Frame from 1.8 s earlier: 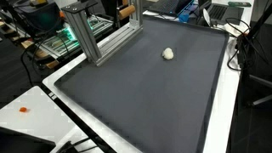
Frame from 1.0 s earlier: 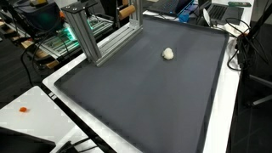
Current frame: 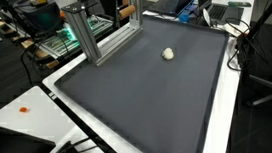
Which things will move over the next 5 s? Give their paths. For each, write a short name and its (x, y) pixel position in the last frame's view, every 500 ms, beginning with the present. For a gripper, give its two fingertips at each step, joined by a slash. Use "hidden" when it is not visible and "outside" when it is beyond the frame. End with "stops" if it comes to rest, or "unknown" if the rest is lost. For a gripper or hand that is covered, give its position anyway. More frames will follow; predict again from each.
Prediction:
wooden dough roller: (126, 9) (126, 9) (126, 9) (126, 9) (126, 9) (126, 9) (126, 9) (127, 9) (127, 10) (133, 8) (142, 7)

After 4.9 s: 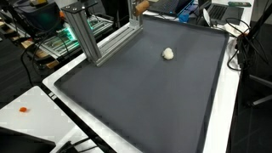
wooden dough roller: (141, 6) (152, 11) (162, 15) (164, 18) (165, 21) (167, 29) (169, 37) (169, 41) (166, 43) (164, 44) (165, 45)
gripper: outside outside outside outside outside (172, 10)/(173, 7) (172, 18)/(175, 15) (170, 25)/(173, 21) (168, 26)/(171, 22) (165, 27)/(169, 23) (168, 28)/(171, 24)

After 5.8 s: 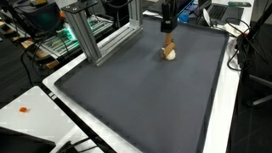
gripper: (169, 29)/(173, 24) (170, 30)/(174, 25) (171, 30)/(175, 25) (172, 31)/(177, 26) (169, 30)/(174, 26) (167, 30)/(173, 26) (164, 30)/(170, 26) (164, 30)/(169, 26) (161, 29)/(166, 25) (156, 30)/(161, 26) (155, 29)/(160, 26)

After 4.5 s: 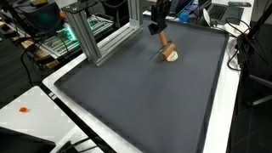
wooden dough roller: (167, 47) (166, 47) (164, 46) (163, 46) (163, 46) (167, 47) (169, 48) (172, 49) (173, 49) (171, 49) (168, 49)
gripper: (156, 30)/(161, 26) (155, 29)/(160, 25) (153, 29)/(158, 25) (153, 29)/(157, 25) (154, 29)/(158, 25) (157, 30)/(160, 26) (159, 31)/(163, 27) (161, 32)/(165, 28) (161, 34)/(165, 29) (155, 35)/(159, 31) (152, 35)/(156, 30)

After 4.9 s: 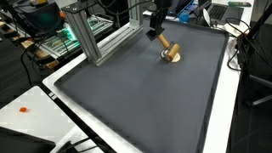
wooden dough roller: (170, 49) (165, 48) (162, 47) (159, 46) (161, 46) (163, 47) (168, 48) (172, 50) (169, 48) (165, 47) (160, 46)
gripper: (153, 35)/(157, 30) (148, 34)/(152, 30) (145, 33)/(149, 29) (143, 32)/(147, 28) (143, 31)/(148, 27) (148, 33)/(152, 28) (150, 36)/(154, 31) (153, 37)/(157, 32) (151, 35)/(155, 31) (147, 33)/(152, 29) (143, 32)/(147, 28)

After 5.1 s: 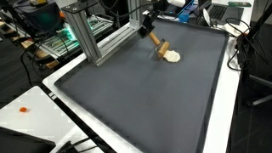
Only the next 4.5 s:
wooden dough roller: (160, 46) (160, 46) (160, 45) (160, 45) (159, 44) (156, 36) (152, 24) (146, 14) (140, 9) (135, 7)
gripper: (143, 32)/(147, 27) (143, 32)/(147, 27) (149, 33)/(153, 28) (152, 33)/(157, 28) (152, 25)/(157, 21) (151, 20)/(156, 16) (145, 5)/(152, 1) outside outside outside

